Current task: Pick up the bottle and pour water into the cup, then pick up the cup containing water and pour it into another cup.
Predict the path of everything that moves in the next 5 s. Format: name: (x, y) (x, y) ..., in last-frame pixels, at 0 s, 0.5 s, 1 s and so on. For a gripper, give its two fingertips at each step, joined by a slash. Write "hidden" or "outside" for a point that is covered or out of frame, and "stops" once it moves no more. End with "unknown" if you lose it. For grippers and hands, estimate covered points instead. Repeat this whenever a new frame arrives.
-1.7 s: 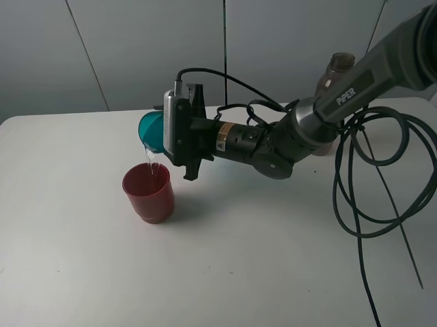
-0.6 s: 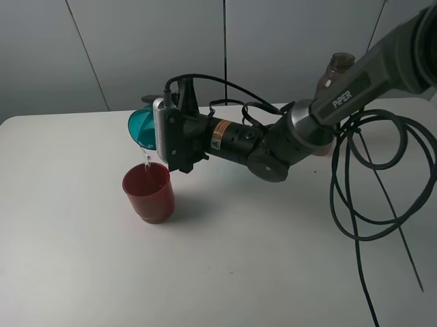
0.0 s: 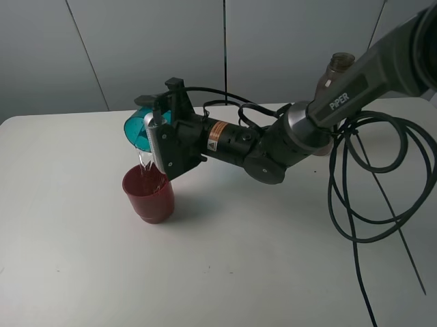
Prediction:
teal translucent cup: (146, 127) (145, 117) (145, 108) (151, 101) (156, 94) (185, 97) (220, 103) (238, 113) (239, 126) (240, 131) (240, 131)
black robot gripper: (151, 140)/(135, 102) (149, 131)/(132, 95) (148, 123)/(131, 88) (151, 119)/(146, 79) (155, 114)/(160, 70) (176, 111)/(192, 79) (203, 109)/(228, 94) (218, 116)/(247, 108) (221, 128)/(248, 121) (221, 133)/(249, 125) (220, 134)/(250, 125)

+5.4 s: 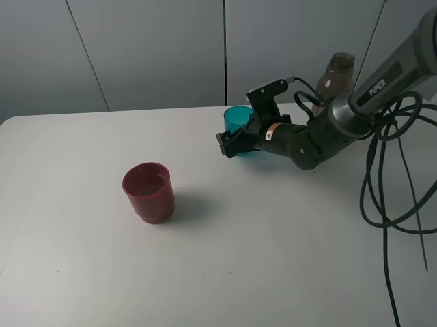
black robot gripper: (218, 137)/(255, 123) (227, 143)/(265, 124) (279, 135)/(312, 118) (332, 127)/(360, 113) (392, 139)/(418, 128) outside outside outside outside outside outside

